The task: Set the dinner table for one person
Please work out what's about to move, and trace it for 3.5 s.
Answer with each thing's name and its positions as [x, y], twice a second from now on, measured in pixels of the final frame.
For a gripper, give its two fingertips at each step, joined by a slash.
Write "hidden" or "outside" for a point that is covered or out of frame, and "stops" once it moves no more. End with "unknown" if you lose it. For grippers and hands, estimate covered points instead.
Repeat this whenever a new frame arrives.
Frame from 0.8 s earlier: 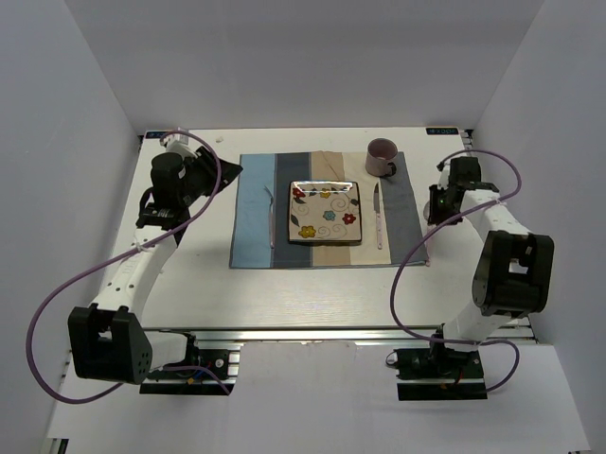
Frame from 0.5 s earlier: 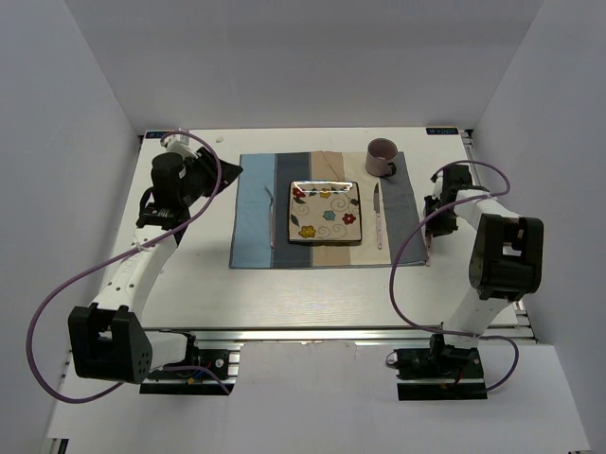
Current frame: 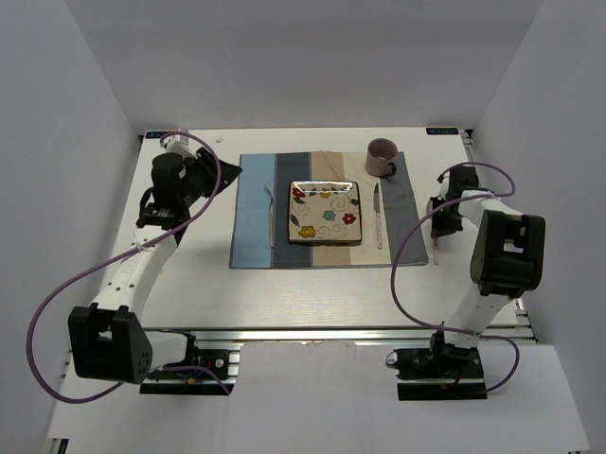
spoon with pink handle: [434, 231] [406, 216] [388, 217] stops
robot's left gripper: [232, 174]/[240, 168] [231, 174]/[240, 168] [229, 172]/[239, 165] [227, 173]/[238, 165] [223, 173]/[243, 159] [223, 169]/[243, 155] stops
robot's right gripper: [435, 234]/[436, 234] [402, 219]/[404, 219] [381, 218]/[387, 219] [380, 198]/[404, 195] [390, 174]/[418, 167] [395, 170]/[423, 162] stops

